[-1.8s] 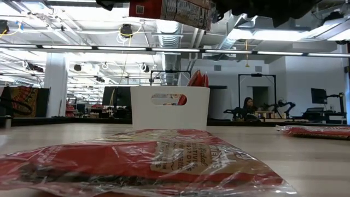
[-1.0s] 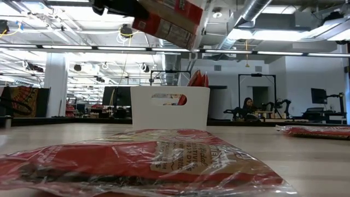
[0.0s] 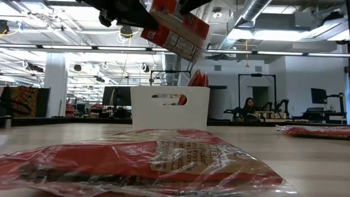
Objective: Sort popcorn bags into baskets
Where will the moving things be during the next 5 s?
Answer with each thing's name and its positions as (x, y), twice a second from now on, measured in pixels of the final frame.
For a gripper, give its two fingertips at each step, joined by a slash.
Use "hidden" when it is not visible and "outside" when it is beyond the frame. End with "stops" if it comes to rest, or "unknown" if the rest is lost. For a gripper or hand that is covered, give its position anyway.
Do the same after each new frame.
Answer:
red popcorn bag: (176, 30) (176, 38) (176, 46) (176, 54) (179, 65) (182, 84) (182, 89) (178, 95) (173, 102) (168, 106) (167, 107)
robot's left gripper: (157, 24)/(157, 24) (153, 22)/(154, 22) (123, 14)/(126, 14) (111, 33)/(114, 33) (115, 38)/(118, 38) (115, 39)/(119, 40) (115, 39)/(119, 40) (115, 39)/(119, 40) (115, 39)/(119, 40) (125, 49)/(128, 49) (138, 60)/(138, 60)
robot's right gripper: (181, 13)/(175, 13) (184, 14)/(184, 14) (181, 20)/(181, 20) (185, 44)/(184, 43) (186, 57)/(186, 57) (187, 70)/(186, 70) (189, 74)/(187, 74) (192, 72)/(187, 71) (190, 72)/(185, 71) (186, 58)/(185, 58) (213, 43)/(212, 43)

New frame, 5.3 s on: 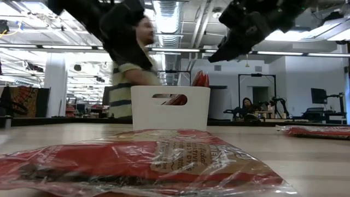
red popcorn bag: (167, 107) (167, 107) (167, 107) (168, 106) (169, 105) (170, 104) (174, 98) (181, 96) (181, 95) (176, 95) (170, 96)
white plastic basket: (171, 109) (171, 109) (171, 109) (170, 109) (169, 109) (167, 109) (161, 109) (167, 104) (166, 107) (161, 107) (155, 108)
robot's left gripper: (151, 68)/(151, 68) (156, 86)/(156, 86) (155, 89)/(155, 89) (156, 90)/(156, 90) (155, 115)/(155, 115) (157, 119)/(157, 119) (174, 122)/(174, 122) (180, 113)/(180, 113) (173, 117)/(173, 117) (167, 99)/(167, 99) (162, 101)/(162, 101)
robot's right gripper: (209, 58)/(209, 58) (217, 73)/(217, 73) (215, 75)/(215, 76) (211, 107)/(211, 107) (205, 121)/(205, 121) (199, 120)/(199, 120) (193, 127)/(193, 128) (191, 125)/(191, 125) (187, 120)/(188, 120) (186, 117)/(186, 117) (185, 114)/(185, 115)

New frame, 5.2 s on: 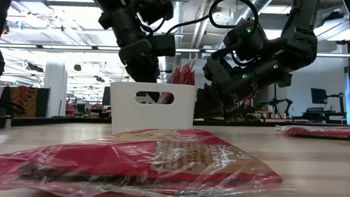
red popcorn bag: (168, 96) (161, 101) (157, 102) (162, 96) (168, 93) (171, 95) (174, 96) stops
white plastic basket: (153, 108) (152, 108) (149, 108) (142, 109) (145, 109) (152, 109) (158, 108) stops
robot's left gripper: (158, 103)/(158, 103) (148, 104)/(148, 104) (133, 123)/(133, 123) (165, 114)/(165, 114) (166, 112)/(166, 112) (170, 109)/(170, 109) (169, 109)/(169, 109) (169, 109)/(169, 109) (169, 110)/(169, 110) (165, 105)/(165, 105) (142, 71)/(142, 71)
robot's right gripper: (184, 114)/(185, 114) (184, 113)/(185, 114) (184, 113)/(184, 113) (181, 110)/(181, 110) (181, 105)/(181, 105) (192, 82)/(192, 82) (188, 69)/(188, 69) (183, 68)/(183, 68) (190, 63)/(190, 64) (193, 65)/(194, 67) (237, 77)/(237, 78)

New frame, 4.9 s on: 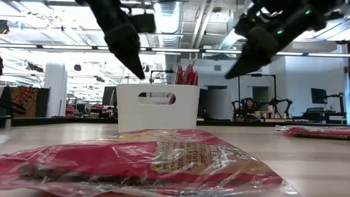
red popcorn bag: (319, 132) (319, 132) (319, 132) (315, 130) (296, 110) (239, 37) (209, 7) (190, 3) (179, 5) hidden hidden
robot's left gripper: (143, 79)/(143, 79) (141, 62)/(141, 61) (133, 59)/(135, 58) (124, 62)/(126, 61) (125, 60)/(128, 59) (153, 30)/(159, 22) (164, 9)/outside (177, 6)/outside outside outside outside
robot's right gripper: (224, 76)/(224, 77) (291, 99)/(291, 101) (307, 118)/(308, 119) (312, 137)/(313, 138) (281, 107)/(281, 108) (243, 11)/(243, 11) outside outside outside outside outside

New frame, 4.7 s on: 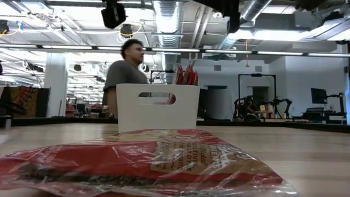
red popcorn bag: hidden hidden hidden hidden (164, 32) (166, 63) (175, 69) (178, 69) (170, 68) (157, 70) (160, 80)
robot's left gripper: outside outside outside (118, 32)/(120, 24) (127, 43)/(129, 39) (132, 61)/(135, 59) (139, 67)/(141, 65) (142, 67)/(143, 65) (144, 67)/(146, 66) (125, 37)/(126, 36) (118, 42)/(119, 42)
robot's right gripper: outside outside outside (164, 9)/(164, 8) (173, 36)/(172, 36) (169, 61)/(168, 60) (181, 65)/(180, 65) (182, 66)/(181, 65) (183, 69)/(182, 68) (161, 56)/(161, 55) (160, 78)/(159, 78)

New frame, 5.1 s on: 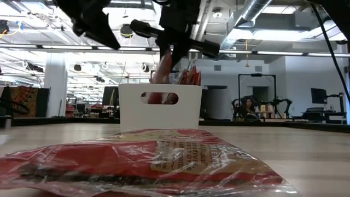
red popcorn bag: (176, 97) (176, 97) (176, 97) (175, 99) (173, 101) (173, 101) (173, 101) (170, 101) (165, 101) (159, 101) (155, 101)
white plastic basket: (160, 108) (160, 108) (161, 108) (161, 108) (161, 108) (161, 108) (161, 108) (158, 108) (154, 108) (149, 109) (145, 109)
red popcorn bag: (160, 82) (167, 89) (165, 91) (162, 94) (157, 101) (157, 101) (157, 101) (155, 101) (150, 101) (144, 101) (139, 101)
robot's left gripper: (122, 46)/(123, 46) (135, 74)/(138, 76) (123, 72)/(126, 74) (124, 61)/(127, 62) (141, 71)/(142, 70) (141, 86)/(140, 87) (141, 94)/(140, 94) (141, 118)/(141, 118) (145, 119)/(145, 119) (137, 95)/(137, 95) (127, 120)/(126, 120)
robot's right gripper: (163, 79)/(162, 79) (171, 89)/(170, 89) (175, 94)/(170, 93) (176, 81)/(164, 78) (212, 44)/(204, 46) (213, 54)/(213, 54) (208, 81)/(208, 81) (204, 115)/(204, 115) (187, 121)/(187, 121) stops

